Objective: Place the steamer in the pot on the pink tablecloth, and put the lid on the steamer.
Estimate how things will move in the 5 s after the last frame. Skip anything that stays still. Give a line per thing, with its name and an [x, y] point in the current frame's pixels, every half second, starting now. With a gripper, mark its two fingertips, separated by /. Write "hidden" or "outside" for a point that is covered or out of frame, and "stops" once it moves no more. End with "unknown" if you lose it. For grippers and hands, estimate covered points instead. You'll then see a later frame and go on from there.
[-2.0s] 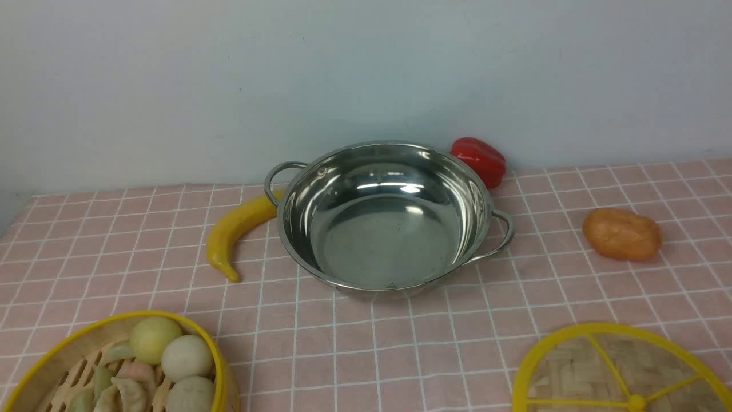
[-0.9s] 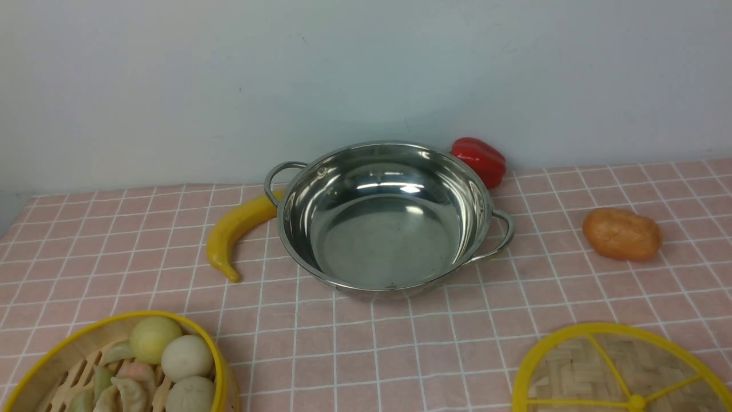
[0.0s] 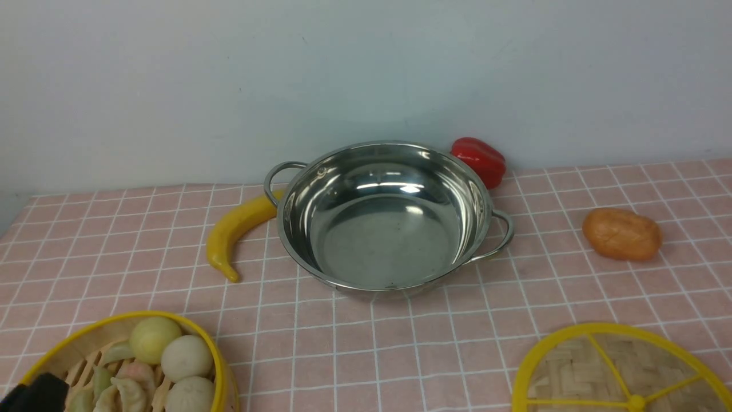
yellow-rimmed bamboo steamer with dumplings: [121, 387] [121, 387] [121, 387] [121, 387] [121, 387] [186, 299] [251, 212] [309, 148] [339, 180] [369, 211] [377, 216]
robot's left gripper: [40, 394]/[64, 387] outside outside outside outside outside [158, 256]/[161, 261] [328, 200]/[329, 205] [371, 252]/[372, 257] [379, 260]/[383, 278] [360, 99]/[382, 133]

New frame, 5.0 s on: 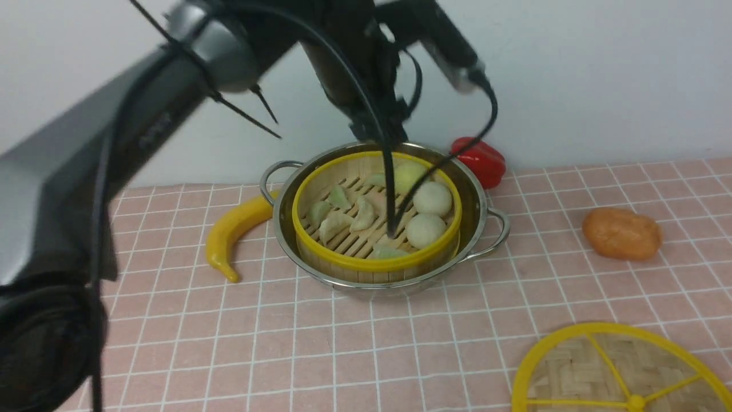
robot's left gripper: [360, 99]/[382, 133] outside outside outside outside outside outside outside outside stops
robot's right gripper: outside outside outside outside outside outside outside outside outside [633, 373]/[651, 359] [634, 405]/[652, 387]

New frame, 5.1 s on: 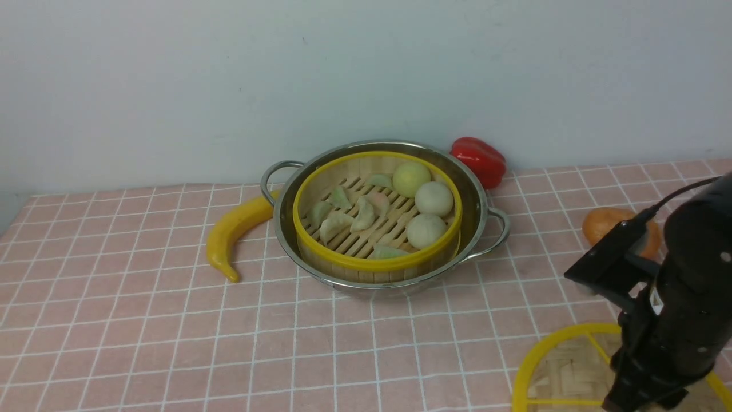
yellow-rimmed woven bamboo lid: [628, 399] [628, 399] [627, 346] [499, 184] [400, 187] [381, 182] [379, 189] [376, 174] [400, 167] [407, 173] [389, 183]
robot's right gripper: [636, 399]/[653, 382] outside/[654, 407] [650, 344]/[665, 336] [533, 183]/[545, 172] [406, 177]/[412, 166] [394, 169]/[401, 157] [388, 179]/[393, 168] [382, 153]/[388, 142] [401, 134]/[408, 123] [410, 165]/[417, 154] [396, 163]/[402, 152]

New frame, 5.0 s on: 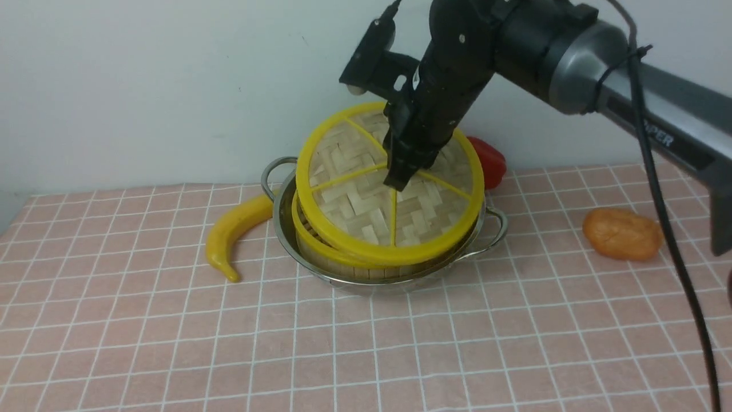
yellow-rimmed woven bamboo lid: [390, 183] [378, 186] [375, 183] [375, 188] [375, 194] stops
robot's right gripper: [398, 170]/[404, 159] [386, 175]/[392, 164] [380, 169]/[386, 159] [377, 173]/[383, 163] [378, 175]/[385, 165] [376, 176]/[382, 167] [367, 173]/[384, 148] [368, 12]/[368, 12] [340, 21]/[342, 21] [576, 284]/[580, 281] outside

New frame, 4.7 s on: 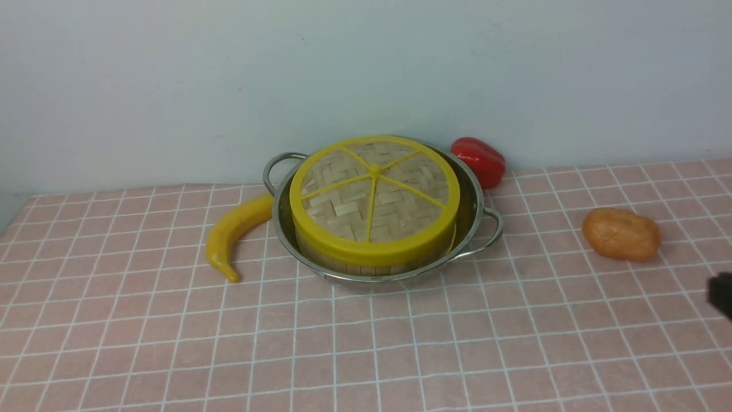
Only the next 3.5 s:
robot's right gripper: [726, 289]/outside outside outside outside stops

